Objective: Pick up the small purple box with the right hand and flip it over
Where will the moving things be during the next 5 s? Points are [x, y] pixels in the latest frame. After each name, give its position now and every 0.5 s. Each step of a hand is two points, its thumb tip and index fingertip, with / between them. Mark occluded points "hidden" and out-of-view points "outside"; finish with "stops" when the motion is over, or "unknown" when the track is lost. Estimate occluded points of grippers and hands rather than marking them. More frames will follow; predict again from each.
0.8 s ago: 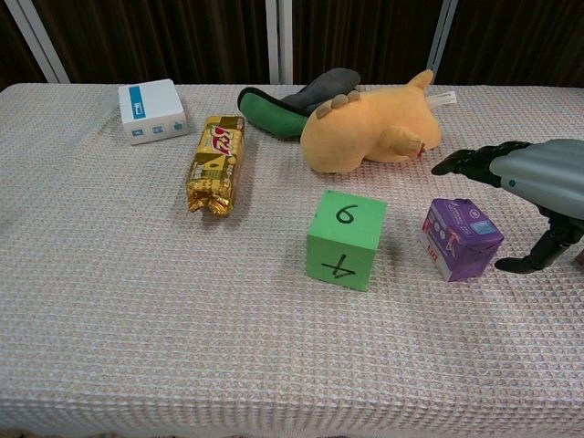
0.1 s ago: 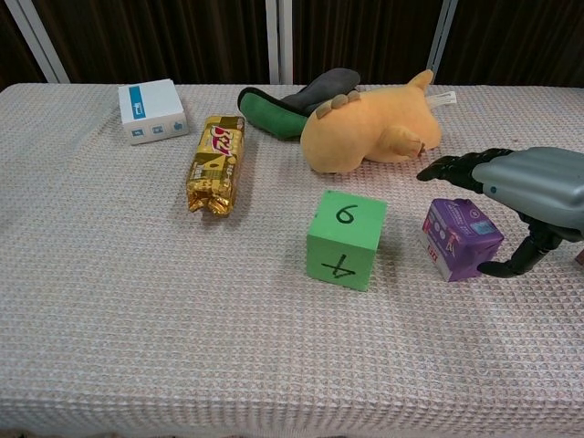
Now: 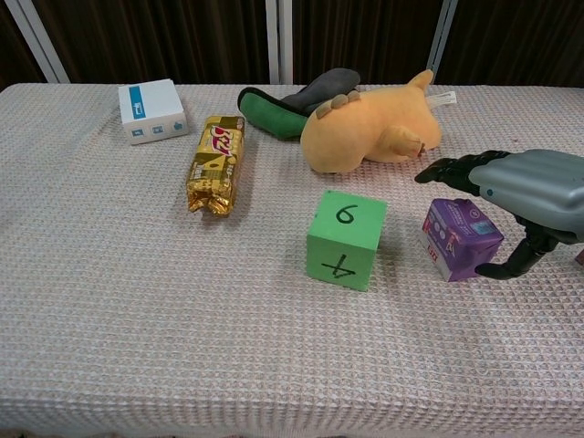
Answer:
small purple box: [461, 239] [459, 238] [429, 226] [488, 225] [501, 228] [501, 228] [493, 225] [422, 224] [439, 225] [460, 225] [459, 225]
right robot hand: [476, 269]/[416, 180] [468, 259]/[412, 171] [438, 248]/[390, 152] [498, 252]/[447, 166] [517, 255]/[455, 167] [511, 255]/[447, 171] [492, 246]/[433, 163] [430, 244]/[386, 143] [452, 239]/[417, 142] [477, 239]/[443, 145] outside

